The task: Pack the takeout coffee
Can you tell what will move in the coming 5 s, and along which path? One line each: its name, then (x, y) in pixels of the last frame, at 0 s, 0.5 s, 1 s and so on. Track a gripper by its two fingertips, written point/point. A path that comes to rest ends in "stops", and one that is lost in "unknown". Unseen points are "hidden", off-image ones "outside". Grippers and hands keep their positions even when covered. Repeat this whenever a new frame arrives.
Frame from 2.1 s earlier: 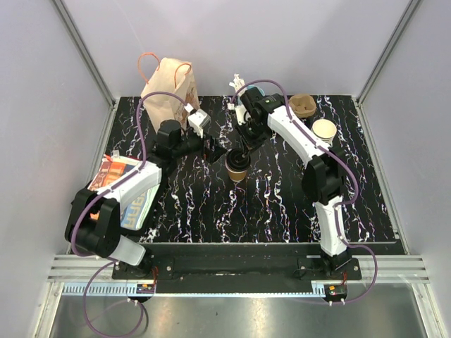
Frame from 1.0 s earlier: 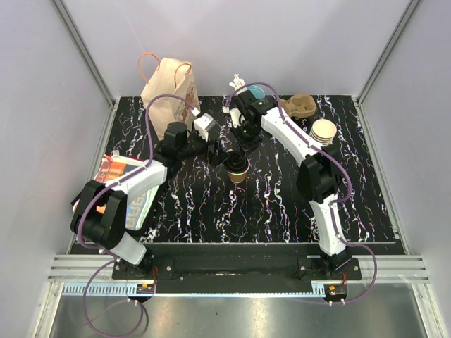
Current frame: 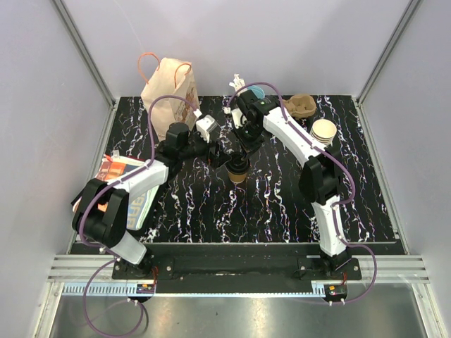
robot's left gripper: (217, 145)/(231, 157) (220, 148)/(233, 160) (222, 150)/(234, 162) (223, 155)/(234, 165) (225, 156)/(234, 164) (228, 157)/(235, 162) (230, 156)/(236, 161) (232, 154)/(238, 159) (237, 153)/(241, 158) (237, 153)/(241, 158) (231, 158)/(238, 163)

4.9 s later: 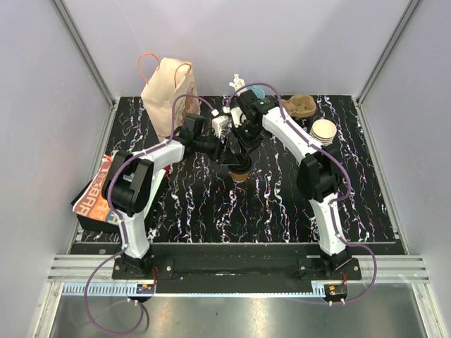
brown paper coffee cup: (240, 170) (237, 171) (237, 172) (234, 175) (238, 185) (249, 191) (251, 195) stops
black plastic cup lid: (240, 164) (238, 163) (237, 166) (236, 167) (245, 176) (257, 184) (260, 188) (259, 189) (255, 186) stops
robot's left gripper: (231, 157)/(238, 163) (229, 154)/(237, 159) (226, 162)/(234, 168) (226, 160)/(234, 166) (228, 151)/(236, 158) (225, 164)/(232, 173) (237, 178)/(243, 189) (240, 181)/(245, 192) (239, 184)/(245, 195) (239, 182)/(244, 194) (232, 178)/(238, 189)
robot's right gripper: (244, 156)/(246, 155) (236, 153)/(242, 150) (238, 160)/(244, 156) (239, 160)/(245, 156) (240, 163)/(246, 159) (252, 164)/(259, 159) (262, 192)/(271, 185) (264, 195)/(268, 192) (264, 193)/(266, 192) (263, 191)/(269, 186) (256, 186)/(261, 179)

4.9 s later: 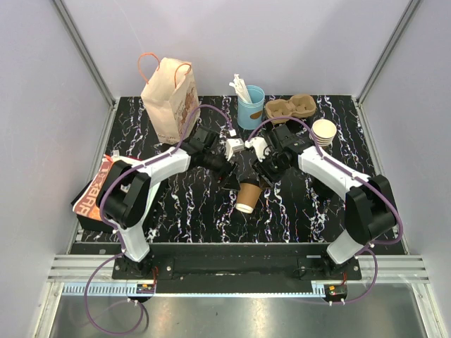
brown paper coffee cup: (248, 196) (248, 196) (248, 196) (248, 197) (247, 196) (246, 195) (246, 194) (245, 181) (245, 175) (244, 180) (244, 180)
black plastic cup lid: (252, 184) (252, 184) (252, 184) (252, 185) (253, 186) (254, 186) (256, 186) (253, 175) (250, 170) (249, 175) (248, 175)
robot's left gripper: (235, 178)/(241, 189) (230, 180)/(236, 190) (225, 177)/(233, 186) (232, 178)/(246, 191) (237, 187)/(255, 201) (234, 192)/(253, 205) (238, 192)/(252, 204) (240, 185)/(251, 197) (240, 176)/(246, 190) (241, 178)/(244, 192) (242, 180)/(244, 193)
robot's right gripper: (261, 187)/(266, 180) (243, 187)/(246, 179) (251, 174)/(261, 156) (272, 160)/(289, 145) (277, 158)/(295, 143) (278, 158)/(296, 144) (278, 159)/(296, 144) (274, 164)/(290, 148) (266, 162)/(273, 145) (263, 168)/(266, 156) (254, 178)/(256, 167)

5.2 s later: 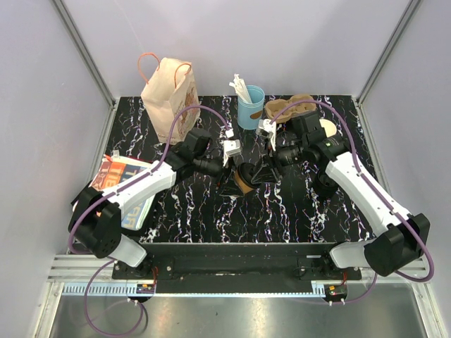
brown paper coffee cup: (244, 180) (244, 180) (244, 180) (252, 167) (260, 169) (251, 176) (247, 182) stops
black plastic cup lid: (248, 175) (248, 175) (249, 176) (258, 163) (263, 163) (252, 171) (247, 175) stops
robot's left gripper: (242, 180)/(244, 194) (242, 181)/(244, 194) (242, 181)/(245, 196) (235, 173)/(240, 190) (214, 158)/(224, 171) (199, 155)/(212, 165) (196, 155)/(209, 165) (196, 156)/(209, 166) (202, 155)/(214, 166) (186, 124)/(207, 139) (158, 118)/(185, 126)
robot's right gripper: (252, 181)/(254, 171) (251, 180)/(252, 176) (251, 179)/(251, 179) (257, 171)/(257, 171) (263, 164)/(263, 164) (249, 174)/(249, 174) (243, 182)/(244, 180) (242, 186)/(246, 170) (265, 149)/(279, 131) (282, 140)/(304, 128) (286, 131)/(309, 120)

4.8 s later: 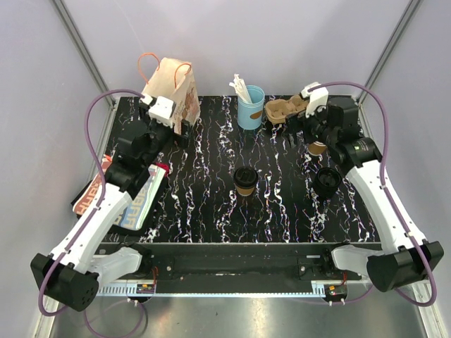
robot's left gripper: (165, 114)/(191, 124) (148, 117)/(176, 122) (132, 113)/(162, 114) (128, 114)/(158, 114) (131, 115)/(161, 117) (140, 98)/(167, 103) (146, 72)/(171, 82) (159, 85)/(178, 94) (170, 94)/(173, 95) (176, 96)/(177, 97) (182, 100)/(182, 100)
robot's right gripper: (286, 132)/(309, 120) (285, 131)/(309, 120) (273, 149)/(289, 134) (252, 181)/(260, 163) (243, 188)/(249, 174) (243, 181)/(251, 167) (245, 178)/(253, 163) (246, 175)/(254, 160) (247, 174)/(255, 159) (252, 167)/(261, 152) (253, 165)/(263, 150)

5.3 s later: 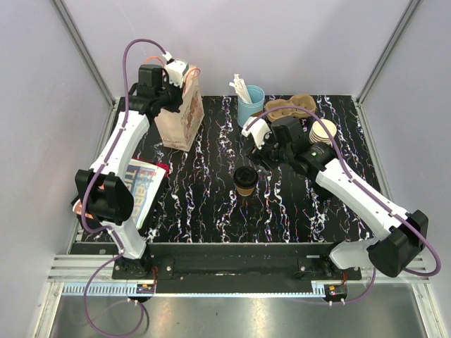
brown paper coffee cup: (245, 184) (245, 184) (245, 184) (245, 184) (245, 184) (245, 184) (252, 171) (267, 133) (265, 103) (248, 116) (252, 137)
black plastic cup lid: (246, 177) (246, 177) (246, 177) (246, 177) (246, 177) (246, 178) (253, 166) (271, 129) (269, 99) (252, 111) (254, 132)
paper bag with orange handles: (178, 108) (206, 133) (216, 144) (217, 146) (218, 144) (218, 144) (218, 144) (219, 146) (225, 151) (240, 163) (245, 170)
robot's left gripper: (182, 101)/(182, 101) (193, 120)/(193, 120) (199, 139)/(199, 139) (201, 142)/(201, 142) (201, 143)/(201, 143) (201, 144)/(201, 144) (201, 144)/(201, 144) (206, 148)/(206, 148) (221, 159)/(221, 159) (227, 161)/(227, 161) (224, 155)/(232, 168)
robot's right gripper: (256, 163)/(266, 148) (254, 169)/(262, 153) (247, 182)/(253, 167) (242, 188)/(246, 178) (241, 184)/(243, 180) (242, 183)/(242, 183) (246, 175)/(246, 175) (269, 127)/(269, 127) (266, 102)/(266, 102) (245, 115)/(245, 115) (252, 135)/(252, 135)

